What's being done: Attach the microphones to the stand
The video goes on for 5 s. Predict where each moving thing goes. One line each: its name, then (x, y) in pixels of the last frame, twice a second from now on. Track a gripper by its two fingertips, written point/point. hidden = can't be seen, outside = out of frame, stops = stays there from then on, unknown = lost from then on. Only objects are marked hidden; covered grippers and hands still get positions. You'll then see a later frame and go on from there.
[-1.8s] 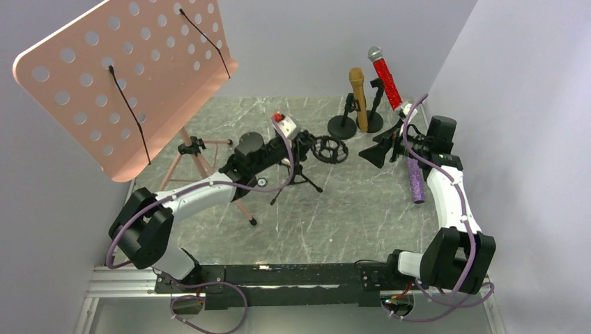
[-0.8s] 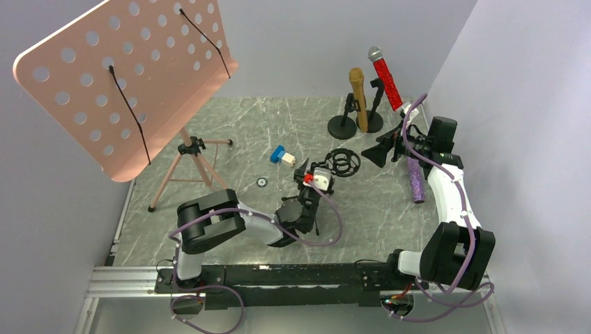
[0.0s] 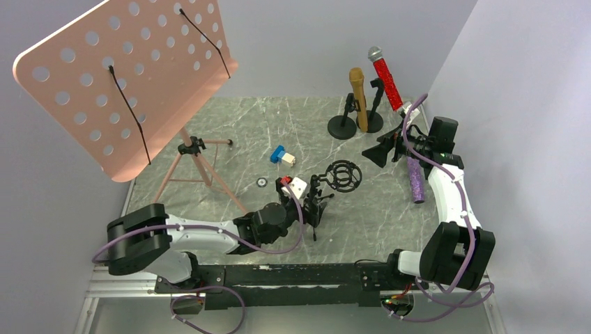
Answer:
purple glitter microphone: (416, 174) (416, 174) (416, 174) (412, 174) (410, 174) (408, 176) (407, 173) (401, 157) (370, 119) (355, 112) (351, 115)
robot's left gripper: (302, 186)/(326, 201) (297, 193)/(313, 213) (291, 203)/(304, 222) (291, 205)/(304, 224) (291, 205)/(304, 225) (291, 205)/(304, 224) (290, 203)/(303, 223) (292, 197)/(304, 217) (313, 159)/(323, 181) (339, 127)/(351, 148) (355, 111)/(365, 132)
robot's right gripper: (363, 152)/(377, 139) (382, 148)/(400, 139) (408, 152)/(433, 157) (395, 165)/(418, 168) (397, 163)/(416, 165) (400, 165)/(410, 166) (396, 158)/(405, 158) (392, 140)/(400, 136) (357, 114)/(359, 102) (347, 106)/(346, 94) (342, 114)/(341, 102)

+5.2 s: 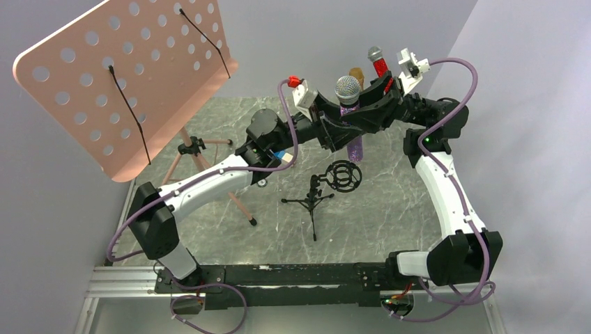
purple glitter microphone: (351, 116) (348, 117) (339, 122) (340, 129) (346, 137) (346, 138) (342, 143) (341, 155) (342, 161) stops
robot's left gripper: (359, 115)/(366, 130) (356, 119)/(360, 129) (346, 121)/(350, 133) (347, 128)/(350, 140) (353, 138)/(356, 149) (353, 135)/(356, 145) (348, 141)/(352, 151) (347, 153)/(350, 164) (347, 160)/(350, 171) (342, 154)/(349, 174) (343, 145)/(349, 166)
robot's right gripper: (341, 114)/(340, 102) (341, 119)/(340, 100) (352, 132)/(353, 103) (370, 156)/(375, 133) (377, 158)/(384, 137) (377, 158)/(384, 137) (377, 158)/(385, 137) stops

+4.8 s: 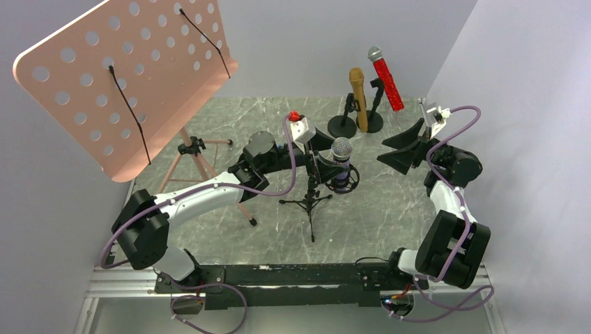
black tripod microphone stand with shock mount: (321, 192) (321, 192) (321, 192) (321, 192) (321, 192) (321, 192) (321, 192) (321, 192) (321, 193) (322, 185) (322, 155)
purple glitter microphone: (342, 165) (342, 165) (340, 169) (339, 173) (340, 173) (341, 173) (341, 173) (341, 173) (342, 173) (347, 164) (348, 130)
robot's left gripper: (342, 145)/(349, 168) (345, 149)/(350, 165) (346, 156)/(349, 167) (344, 162)/(347, 173) (334, 154)/(342, 178) (299, 168)/(310, 197) (300, 181)/(310, 207) (312, 174)/(318, 189) (315, 178)/(319, 189) (319, 177)/(321, 180) (324, 136)/(326, 139)

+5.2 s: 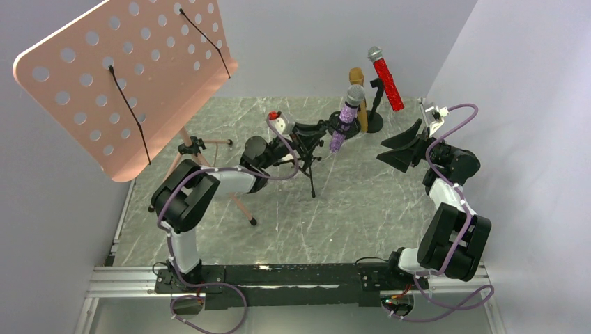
black tripod microphone stand with shock mount: (322, 143) (319, 104) (307, 96) (304, 102) (302, 108) stops
purple glitter microphone: (347, 117) (338, 78) (324, 72) (319, 79) (316, 83) stops
robot's left gripper: (323, 128)/(325, 131) (317, 91)/(320, 93) (306, 83)/(309, 85) (303, 92)/(305, 94) (295, 102)/(305, 109) (281, 111)/(299, 122) (291, 137)/(310, 150) (287, 150)/(303, 171) (244, 174)/(265, 191) (221, 180)/(247, 188) (206, 180)/(235, 188)
robot's right gripper: (378, 154)/(381, 142) (378, 154)/(381, 142) (378, 154)/(381, 142) (378, 154)/(381, 142) (378, 154)/(381, 142) (378, 154)/(381, 142) (378, 153)/(380, 143) (370, 129)/(371, 111) (360, 94)/(394, 85) (402, 136)/(436, 141) (395, 142)/(427, 145)

